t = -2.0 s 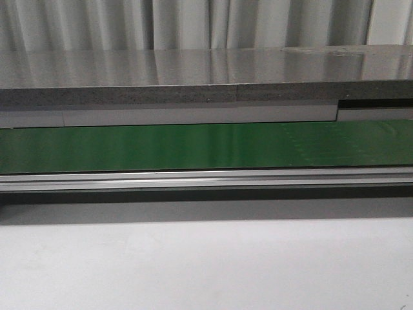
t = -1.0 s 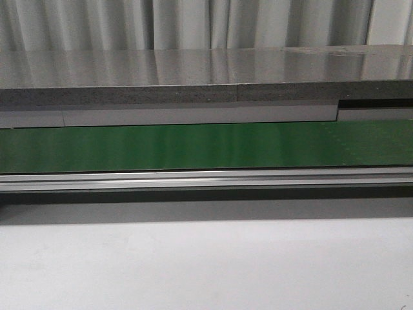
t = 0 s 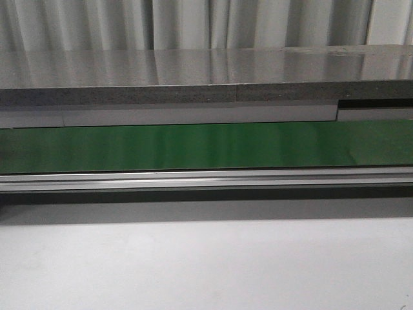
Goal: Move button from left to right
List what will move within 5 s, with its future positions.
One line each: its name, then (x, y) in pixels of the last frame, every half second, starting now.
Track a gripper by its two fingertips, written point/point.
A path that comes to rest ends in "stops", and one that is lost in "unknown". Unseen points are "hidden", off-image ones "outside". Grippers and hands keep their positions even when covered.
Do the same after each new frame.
yellow-capped black push button: hidden hidden hidden (1, 135) (8, 138) (29, 139) (53, 139) (78, 139) (104, 139) (128, 138) (156, 138)

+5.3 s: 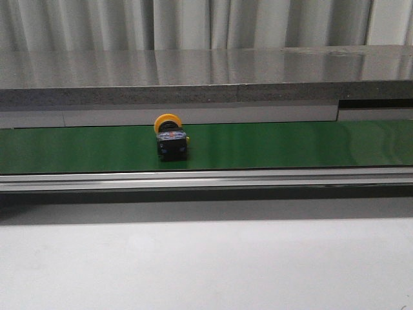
yellow-capped black push button: (171, 137) (197, 136) (223, 136) (248, 135) (268, 134) (284, 133) (297, 132) hidden hidden hidden hidden
robot's right gripper: outside outside (392, 35)/outside (296, 92)/(342, 95) (273, 118)/(316, 120) (277, 143)/(313, 143) (287, 130)/(311, 129) (389, 61)/outside outside outside outside

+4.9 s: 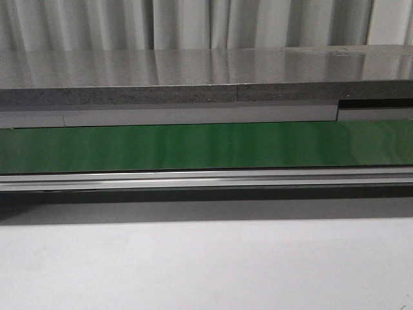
robot's right gripper: outside outside outside (410, 13)/outside outside outside outside outside outside outside outside

